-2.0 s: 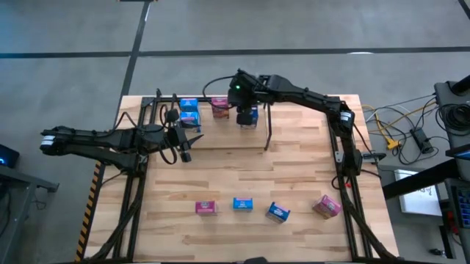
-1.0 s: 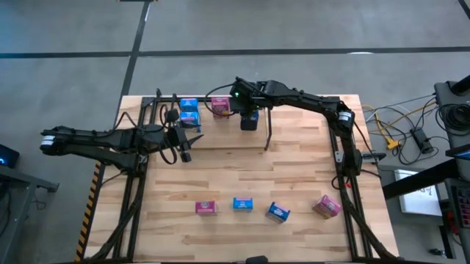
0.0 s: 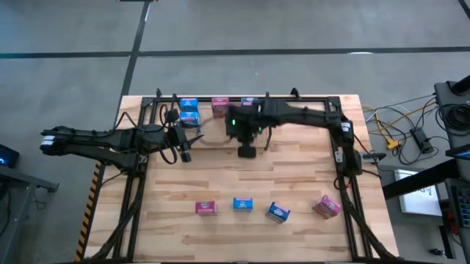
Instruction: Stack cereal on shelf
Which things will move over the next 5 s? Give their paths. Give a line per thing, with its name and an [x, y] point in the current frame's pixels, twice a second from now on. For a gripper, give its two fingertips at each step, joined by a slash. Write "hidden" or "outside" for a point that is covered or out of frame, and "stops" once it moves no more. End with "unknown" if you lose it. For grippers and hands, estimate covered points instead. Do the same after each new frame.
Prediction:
robot's right gripper: [238, 139]/[238, 139] [248, 184]/[248, 184] [270, 201]/[270, 201] [298, 200]/[298, 200] [325, 195]/[325, 195] [325, 199]/[328, 196] [323, 206]/[331, 197] [327, 210]/[336, 201] [328, 210]/[335, 200] [326, 211]/[332, 200] [326, 210]/[331, 202]

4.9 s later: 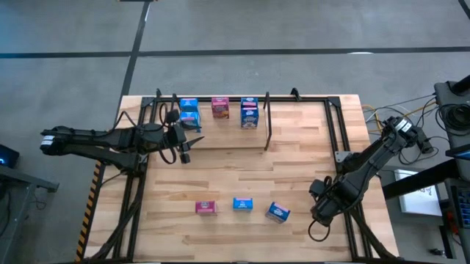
pink cereal box: hidden hidden [305, 189] [283, 167] [251, 153] [235, 135] hidden hidden hidden hidden hidden
robot's right gripper: [326, 210]/[331, 202] [327, 210]/[331, 204] [319, 201]/[324, 195] [292, 173]/[296, 165] [259, 156]/[261, 148] [236, 136]/[237, 129] [227, 133]/[227, 127] [225, 135]/[224, 128] [224, 137]/[223, 128] [222, 134]/[221, 125] [229, 133]/[229, 123]

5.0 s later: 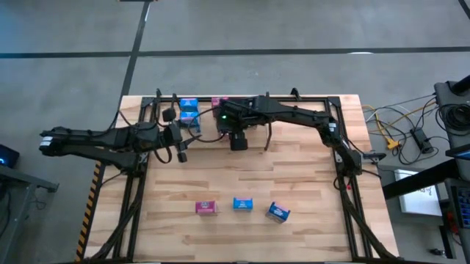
robot's left gripper: [200, 126]/[202, 134] [206, 138]/[207, 145] [214, 150]/[214, 152] [226, 151]/[226, 151] [232, 143]/[232, 143] [231, 138]/[231, 138] [227, 133]/[227, 133] [228, 132]/[228, 132] [237, 130]/[237, 130] [233, 124]/[233, 124] [230, 123]/[230, 123]
robot's right gripper: [229, 133]/[229, 123] [242, 135]/[242, 134] [239, 136]/[239, 136] [241, 136]/[241, 136] [247, 133]/[247, 133] stops

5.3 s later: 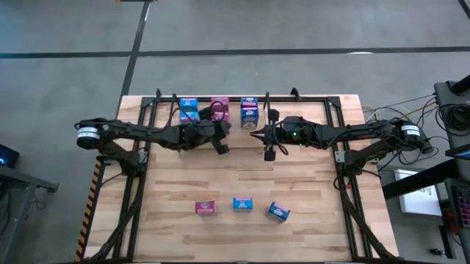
robot's left gripper: [231, 125]/[231, 125] [213, 123]/[213, 123] [206, 126]/[206, 126] [205, 127]/[205, 127] [205, 127]/[205, 127] [205, 128]/[205, 128] [208, 133]/[208, 133] [208, 133]/[208, 133] [208, 133]/[208, 133] [209, 133]/[209, 133] [216, 134]/[216, 134]
robot's right gripper: [249, 134]/[249, 134] [243, 132]/[243, 132] [226, 130]/[226, 130] [224, 125]/[224, 125] [226, 121]/[226, 121] [227, 120]/[227, 120] [228, 121]/[228, 121] [227, 126]/[227, 126] [227, 124]/[227, 124] [226, 123]/[226, 123] [225, 127]/[225, 127]

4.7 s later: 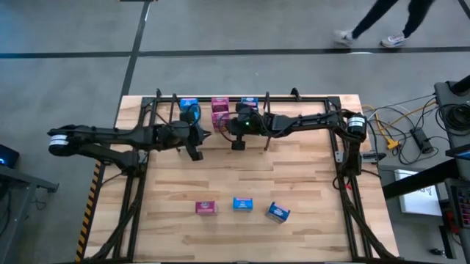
robot's left gripper: [211, 133]/[211, 133] [217, 132]/[217, 132] [219, 130]/[219, 130] [218, 127]/[218, 127] [217, 126]/[217, 126] [207, 119]/[207, 119] [202, 120]/[202, 120] [202, 123]/[202, 123] [192, 122]/[192, 122] stops
robot's right gripper: [225, 125]/[225, 125] [226, 128]/[226, 128] [227, 129]/[227, 129] [228, 130]/[228, 130] [230, 131]/[230, 131] [232, 136]/[232, 136] [229, 145]/[229, 145] [222, 140]/[222, 140] [220, 130]/[220, 130] [221, 120]/[221, 120] [223, 124]/[223, 124]

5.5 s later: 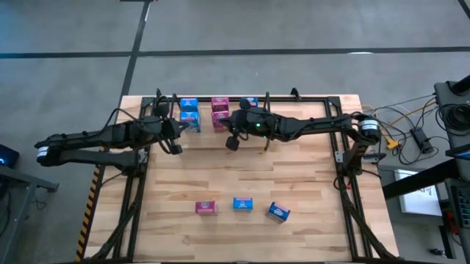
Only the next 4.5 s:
robot's left gripper: [190, 124]/[190, 124] [195, 141]/[195, 141] [203, 159]/[203, 159] [204, 155]/[204, 155] [205, 155]/[205, 155] [205, 155]/[205, 155] [205, 155]/[205, 155] [205, 154]/[205, 154] [206, 145]/[206, 145] [207, 143]/[207, 143]
robot's right gripper: [219, 120]/[219, 120] [216, 119]/[216, 119] [218, 120]/[218, 120] [215, 116]/[215, 116] [216, 112]/[216, 112] [215, 111]/[215, 111] [215, 111]/[215, 111] [217, 118]/[217, 118] [229, 149]/[229, 149] [252, 182]/[252, 182]

